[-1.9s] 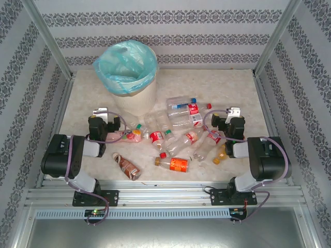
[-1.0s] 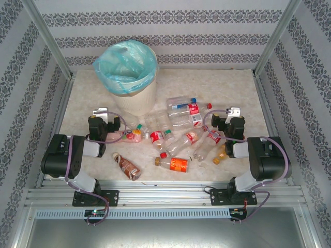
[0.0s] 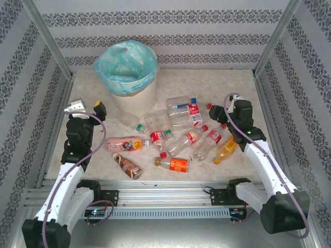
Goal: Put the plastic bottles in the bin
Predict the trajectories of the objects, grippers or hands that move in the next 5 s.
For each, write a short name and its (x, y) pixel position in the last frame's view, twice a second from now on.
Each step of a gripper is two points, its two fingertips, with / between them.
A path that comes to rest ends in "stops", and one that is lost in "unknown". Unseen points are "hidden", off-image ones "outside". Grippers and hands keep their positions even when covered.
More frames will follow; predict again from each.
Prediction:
clear bottle with red label and red cap: (209, 143) (209, 143) (209, 143) (209, 143) (209, 143) (209, 142) (202, 131) (174, 131) (164, 133) stops
robot's left gripper: (82, 106)/(98, 102) (120, 111)/(136, 118) (137, 122)/(150, 133) (136, 122)/(150, 133) (133, 123)/(148, 135) (133, 125)/(147, 136) (140, 110)/(156, 121) (158, 106)/(168, 115) (153, 107)/(159, 110) (153, 105)/(157, 107) (155, 102)/(156, 102)
robot's right gripper: (214, 108)/(227, 112) (221, 128)/(235, 135) (220, 134)/(230, 140) (205, 136)/(218, 142) (205, 138)/(216, 144) (203, 141)/(213, 146) (197, 130)/(207, 133) (167, 140)/(173, 135) (161, 142)/(166, 136) (158, 144)/(163, 137) (159, 143)/(165, 134)

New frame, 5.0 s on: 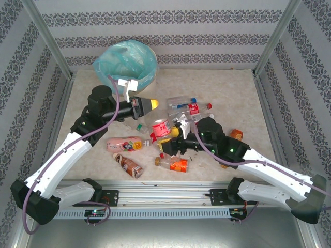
clear bottle with red label and red cap: (163, 132) (143, 55) (137, 53) (137, 65) (127, 76) stops
robot's left gripper: (155, 101)/(156, 101) (113, 10)/(118, 10) (123, 28)/(127, 28) (127, 41)/(131, 42) (124, 43)/(138, 45) (120, 44)/(136, 47) (144, 104)/(155, 114) (134, 118)/(145, 128) stops
robot's right gripper: (159, 142)/(166, 134) (188, 122)/(205, 113) (187, 125)/(204, 118) (182, 126)/(199, 120) (187, 125)/(205, 121) (201, 114)/(218, 116) (202, 116)/(212, 120) (204, 115)/(212, 121) (204, 112)/(211, 120) (203, 110)/(210, 119) (204, 110)/(209, 117)

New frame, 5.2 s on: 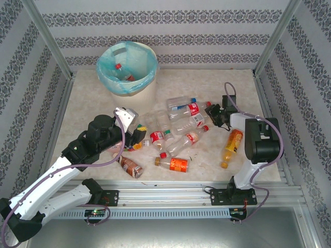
clear bottle with white cap: (191, 123) (192, 124) (194, 118) (189, 122) (175, 136) (164, 142) (152, 102) (125, 36) (136, 61) (139, 73) (136, 73)
small clear bottle with orange label: (173, 164) (172, 167) (168, 174) (165, 176) stops
clear bottle with red label and red cap: (186, 141) (189, 145) (195, 153) stops
clear Coca-Cola bottle with red cap: (189, 110) (190, 112) (191, 114) (192, 117) (193, 120) stops
robot's left gripper: (134, 118)/(145, 128) (134, 118)/(146, 128) (137, 118)/(149, 127) (147, 118)/(157, 127) (160, 124)/(169, 134) (165, 126)/(171, 134) (149, 91)/(157, 97) (119, 28)/(131, 31) (121, 35)/(136, 38) (119, 32)/(135, 35) (117, 54)/(132, 57)
robot's right gripper: (207, 111)/(211, 117) (207, 112)/(209, 115) (212, 99)/(215, 102) (201, 94)/(204, 96) (175, 105)/(178, 104) (161, 109)/(164, 107) (180, 97)/(196, 91) (204, 94)/(223, 92) (224, 96)/(245, 97) (218, 97)/(239, 97) (173, 127)/(188, 123)

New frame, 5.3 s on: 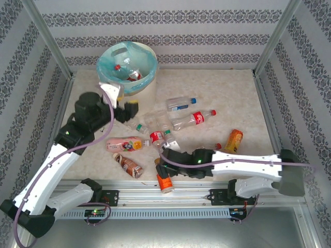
small clear bottle with orange label: (164, 176) (164, 176) (166, 176) (167, 162) (168, 146) (164, 144) (151, 120) (135, 79) hidden hidden hidden
robot's left gripper: (125, 95)/(138, 101) (120, 122)/(133, 129) (117, 120)/(131, 127) (128, 113)/(140, 120) (149, 125)/(154, 129) (155, 129)/(158, 132) (153, 130)/(156, 132) (127, 73)/(134, 77) (110, 48)/(118, 50) (121, 69)/(127, 71) (123, 68)/(127, 70)
robot's right gripper: (161, 167)/(178, 160) (156, 180)/(173, 173) (160, 180)/(170, 176) (159, 172)/(168, 166) (168, 151)/(176, 145) (157, 154)/(164, 147) (154, 154)/(162, 146) (163, 145)/(177, 138) (163, 147)/(178, 141) (162, 151)/(176, 145) (160, 152)/(175, 146)

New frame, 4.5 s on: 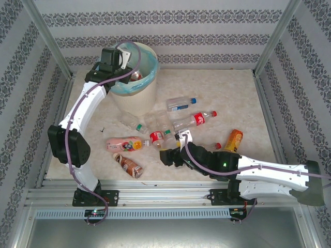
clear bottle with red label and red cap: (196, 156) (196, 156) (196, 156) (196, 156) (196, 156) (196, 156) (196, 149) (196, 143) (197, 136) (177, 134) (164, 141)
robot's left gripper: (121, 69)/(127, 71) (123, 68)/(127, 69) (120, 59)/(130, 62) (129, 69)/(141, 78) (146, 114)/(154, 125) (144, 116)/(153, 128) (145, 117)/(154, 129) (144, 117)/(153, 129) (146, 116)/(155, 127) (157, 112)/(163, 122) (165, 107)/(169, 113)
robot's right gripper: (161, 151)/(176, 145) (160, 152)/(175, 146) (164, 148)/(180, 143) (188, 150)/(204, 151) (190, 152)/(205, 157) (191, 152)/(205, 162) (182, 153)/(192, 161) (185, 149)/(193, 155) (189, 140)/(196, 141) (171, 142)/(176, 137) (160, 153)/(163, 147)

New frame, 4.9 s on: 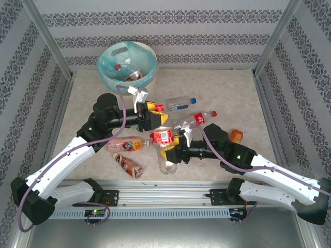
clear bottle with red label and red cap: (164, 141) (162, 143) (156, 124) (133, 70) (131, 67) (128, 70) (125, 77) (123, 78) stops
robot's left gripper: (164, 109)/(167, 116) (166, 105)/(168, 109) (157, 98)/(159, 100) (111, 34)/(119, 36) (105, 29)/(112, 29) (122, 44)/(127, 44) (123, 46)/(130, 46) (124, 50)/(130, 50) (151, 75)/(159, 81) (145, 95)/(154, 102) (137, 88)/(147, 95)
robot's right gripper: (161, 152)/(165, 145) (160, 155)/(163, 148) (158, 154)/(167, 138) (180, 136)/(195, 127) (179, 136)/(196, 128) (178, 138)/(193, 132) (177, 138)/(193, 133) (185, 133)/(203, 131) (220, 131)/(238, 137) (187, 119)/(203, 127) (180, 114)/(195, 124)

